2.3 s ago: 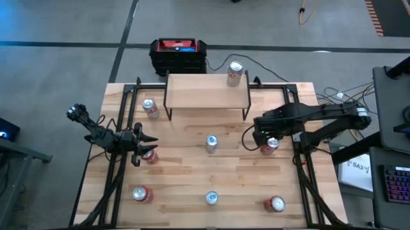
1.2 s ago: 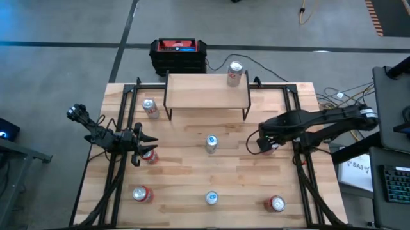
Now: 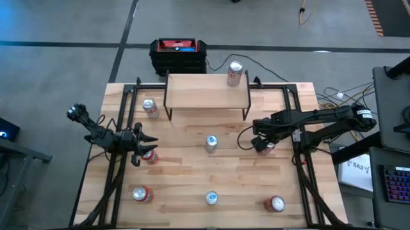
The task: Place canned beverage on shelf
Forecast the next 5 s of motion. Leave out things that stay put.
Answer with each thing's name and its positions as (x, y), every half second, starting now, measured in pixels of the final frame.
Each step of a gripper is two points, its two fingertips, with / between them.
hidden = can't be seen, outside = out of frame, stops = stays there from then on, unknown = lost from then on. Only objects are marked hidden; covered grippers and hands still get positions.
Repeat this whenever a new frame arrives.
dark red soda can: (267, 146) (258, 140) (245, 125) (235, 107) (231, 95) (231, 93) (226, 94) (225, 96) stops
robot's right gripper: (260, 146)/(270, 141) (252, 140)/(262, 135) (237, 127)/(247, 119) (226, 110)/(235, 101) (222, 101)/(230, 93) (223, 98)/(230, 88) (220, 100)/(227, 88) (219, 99)/(229, 87) (218, 100)/(230, 89) (217, 99)/(232, 91) (220, 104)/(237, 99)

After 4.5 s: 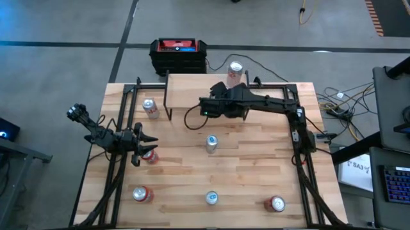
robot's right gripper: (217, 99)/(232, 91) (220, 104)/(237, 99) (220, 114)/(236, 109) (222, 114)/(238, 110) (224, 118)/(240, 114) (223, 127)/(238, 122) (215, 135)/(230, 129) (209, 140)/(223, 133) (198, 141)/(212, 132) (201, 128)/(215, 121) (208, 124)/(220, 115)

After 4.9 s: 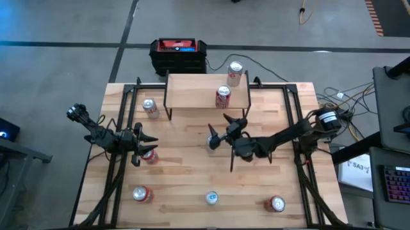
dark red soda can: (223, 97) (223, 97) (223, 97) (223, 97) (223, 97) (223, 97) (224, 97) (223, 96) (218, 88) (209, 82) (217, 79)
robot's right gripper: (209, 123)/(222, 114) (211, 120)/(224, 111) (216, 113)/(230, 107) (215, 111)/(230, 105) (215, 105)/(230, 100) (215, 100)/(229, 95) (215, 97)/(228, 93) (215, 95)/(226, 92) (210, 88)/(221, 83) (203, 82)/(214, 78) (210, 78)/(221, 76)

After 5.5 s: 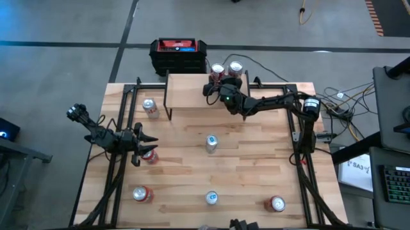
robot's right gripper: (211, 74)/(222, 73) (211, 73)/(222, 71) (208, 74)/(220, 72) (209, 75)/(224, 73) (208, 76)/(223, 74) (213, 84)/(229, 81) (226, 83)/(244, 77) (229, 89)/(242, 75) (235, 83)/(247, 70) (237, 77)/(248, 65) (239, 75)/(249, 64)

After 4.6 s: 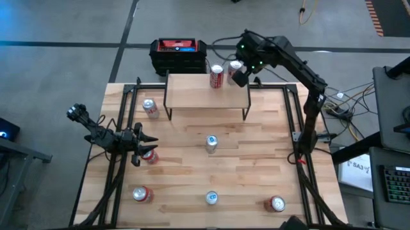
robot's right gripper: (238, 78)/(248, 66) (238, 74)/(249, 64) (236, 79)/(243, 66) (234, 79)/(243, 68) (235, 79)/(242, 66) (233, 68)/(243, 56) (233, 68)/(243, 56) (231, 71)/(241, 60) (230, 74)/(239, 63) (231, 73)/(238, 65) (234, 80)/(239, 70)

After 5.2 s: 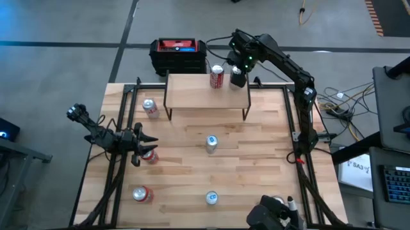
robot's right gripper: (235, 81)/(239, 70) (233, 81)/(236, 70) (233, 80)/(235, 68) (236, 81)/(237, 69) (236, 81)/(237, 70) (237, 82)/(237, 68) (241, 80)/(248, 68) (245, 96)/(255, 85) (255, 130)/(265, 119) (268, 175)/(280, 163) (273, 206)/(288, 194)

